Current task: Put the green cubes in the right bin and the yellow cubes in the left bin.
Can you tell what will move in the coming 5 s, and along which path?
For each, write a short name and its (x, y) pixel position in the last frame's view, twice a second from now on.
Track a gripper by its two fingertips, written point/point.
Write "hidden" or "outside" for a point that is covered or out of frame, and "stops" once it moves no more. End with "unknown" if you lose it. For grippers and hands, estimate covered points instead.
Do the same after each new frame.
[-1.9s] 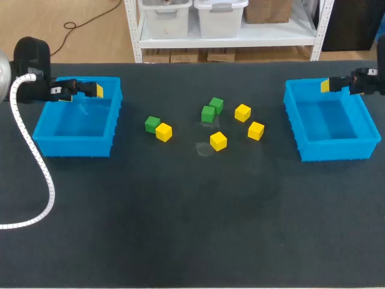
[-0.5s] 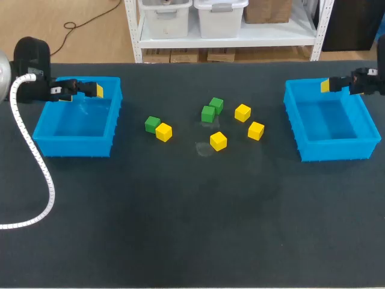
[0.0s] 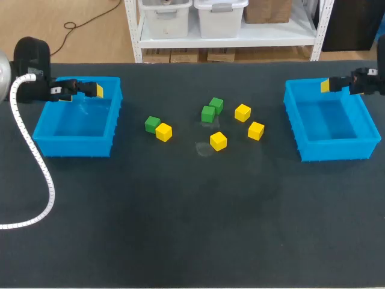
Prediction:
robot's right gripper: (324, 89)/(350, 91) (324, 89)/(350, 91) (306, 70)/(333, 64) (280, 62)/(301, 53) (244, 71)/(260, 60) (234, 90)/(249, 76) (227, 98)/(241, 81) (224, 103)/(239, 85) (219, 106)/(233, 88) (218, 108)/(232, 90) (217, 108)/(229, 93)

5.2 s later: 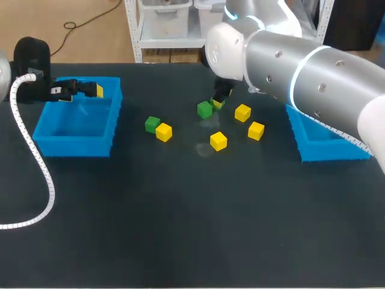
green cube: (218, 102) (226, 91) (245, 64) (297, 63) (329, 100) (342, 130) (343, 131) (343, 131) (343, 131) (343, 131) hidden
robot's right gripper: (218, 105)/(225, 95) (221, 99)/(226, 93) (245, 66)/(252, 59) (304, 59)/(314, 54) (331, 100)/(342, 97) (303, 83)/(328, 71) (241, 77)/(260, 56) (222, 93)/(237, 74) (207, 104)/(222, 86) (204, 108)/(219, 90) (201, 118)/(216, 101)

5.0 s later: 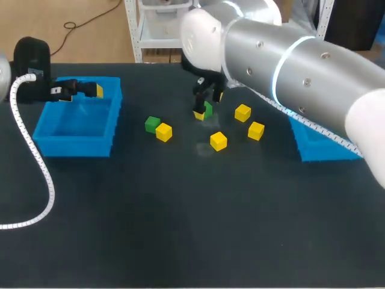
green cube: (205, 110) (205, 110) (205, 110) (215, 100) (255, 64) (310, 54) (322, 80) (313, 96) (298, 111) stops
robot's right gripper: (201, 118)/(216, 101) (200, 115)/(214, 98) (198, 113)/(209, 100) (205, 105)/(209, 98) (250, 57)/(258, 51) (304, 53)/(314, 48) (320, 76)/(331, 72) (310, 76)/(333, 67) (249, 71)/(271, 54) (189, 93)/(202, 72) (173, 107)/(183, 87)

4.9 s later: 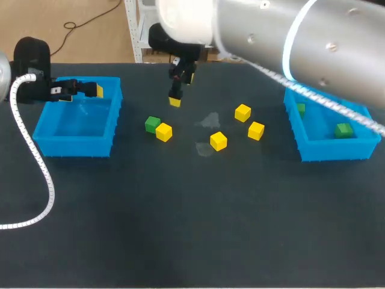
green cube: (153, 125) (153, 125) (153, 125) (153, 125) (153, 125) (153, 125) hidden hidden (257, 25) (277, 34) (307, 61)
robot's right gripper: (176, 104)/(187, 83) (165, 120)/(172, 99) (157, 125)/(164, 104) (153, 128)/(160, 106) (151, 132)/(159, 108) (152, 133)/(161, 111) (155, 126)/(158, 117) (172, 71)/(175, 62) (234, 27)/(240, 21) (272, 38)/(281, 36) (300, 65)/(311, 63)

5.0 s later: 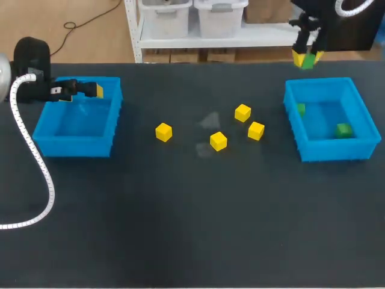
green cube: (343, 131) (343, 131) (343, 131) (345, 131) (351, 131) stops
green cube: (307, 61) (331, 103) (337, 103) (335, 112) (328, 132) stops
robot's left gripper: (71, 98)/(100, 95) (71, 98)/(100, 95) (71, 98)/(100, 95) (71, 98)/(100, 95) (71, 98)/(100, 95) (71, 98)/(100, 95) (69, 97)/(100, 101) (121, 96)/(149, 110) (144, 111)/(169, 128) (154, 120)/(178, 137) (152, 123)/(176, 139)
robot's right gripper: (300, 65)/(311, 63) (323, 106)/(335, 107) (328, 102)/(339, 103) (328, 101)/(347, 102) (313, 89)/(346, 86) stops

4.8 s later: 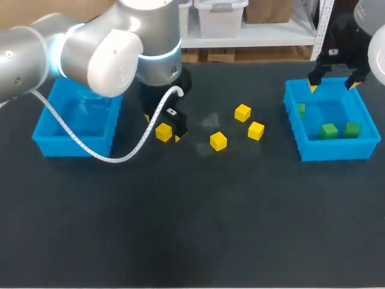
yellow cube: (164, 132) (164, 132) (161, 114) (131, 93) (80, 102) (69, 139) stops
yellow cube: (218, 141) (218, 141) (218, 141) (218, 141) (218, 141) (218, 141) (218, 141) (218, 141) (218, 141) (212, 129) (201, 109)
robot's left gripper: (152, 122)/(176, 139) (151, 126)/(176, 140) (159, 133)/(169, 139) (129, 79)/(140, 84) (69, 100)/(88, 106) (96, 85)/(130, 97) (159, 95)/(186, 112) (184, 112)/(207, 131) (203, 128)/(222, 150) (211, 130)/(230, 152) (208, 133)/(214, 142)

